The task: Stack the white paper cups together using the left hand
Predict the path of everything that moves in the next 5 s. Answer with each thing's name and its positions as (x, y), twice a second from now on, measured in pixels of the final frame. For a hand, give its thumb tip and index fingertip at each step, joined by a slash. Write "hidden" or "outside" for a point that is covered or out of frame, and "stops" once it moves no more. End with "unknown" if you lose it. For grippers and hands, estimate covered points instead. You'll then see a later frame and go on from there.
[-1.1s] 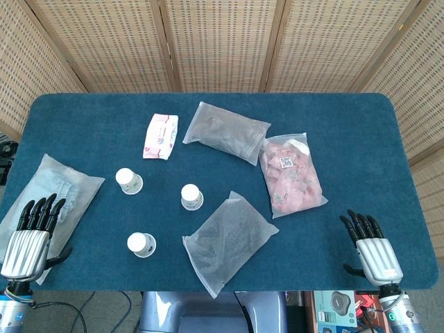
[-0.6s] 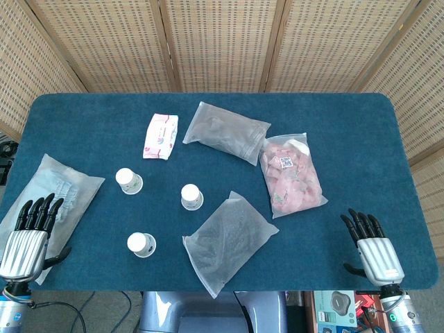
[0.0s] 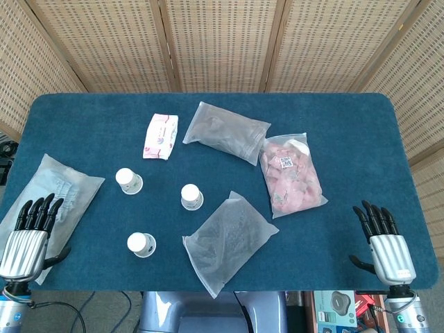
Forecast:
white paper cup: (142, 245) (142, 245) (142, 245) (142, 245) (142, 243) (141, 225) (146, 198) (160, 189) (157, 185) (152, 188) (149, 189)
left robot hand: (70, 248)/(62, 198) (92, 251)/(98, 203) (114, 255)/(131, 213) (132, 257)/(147, 225) (134, 255)/(146, 223) (131, 237)/(142, 206) (139, 209)/(146, 178) (155, 199)/(160, 168) (152, 195)/(157, 164) (147, 198)/(152, 166) (152, 201)/(159, 166)
right robot hand: (350, 256)/(353, 207) (350, 256)/(353, 207) (351, 255)/(356, 206) (354, 255)/(360, 205) (354, 255)/(360, 205) (354, 255)/(360, 205) (355, 255)/(361, 205) stops

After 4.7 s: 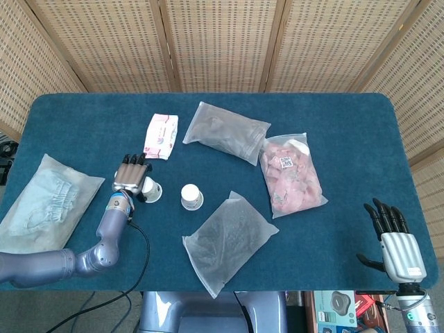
white paper cup: (191, 197) (191, 197) (191, 197) (191, 197) (190, 197) (188, 195) (167, 176) (134, 173) (126, 174) (130, 175) (130, 176)
left robot hand: (145, 200)/(151, 166) (156, 203)/(165, 165) (171, 206)/(183, 168) (182, 205)/(194, 168) (184, 207)/(194, 173) (184, 204)/(192, 174) (163, 187)/(167, 154) (130, 183)/(132, 151) (123, 184)/(124, 152) (127, 186)/(131, 147) (134, 185)/(138, 141)

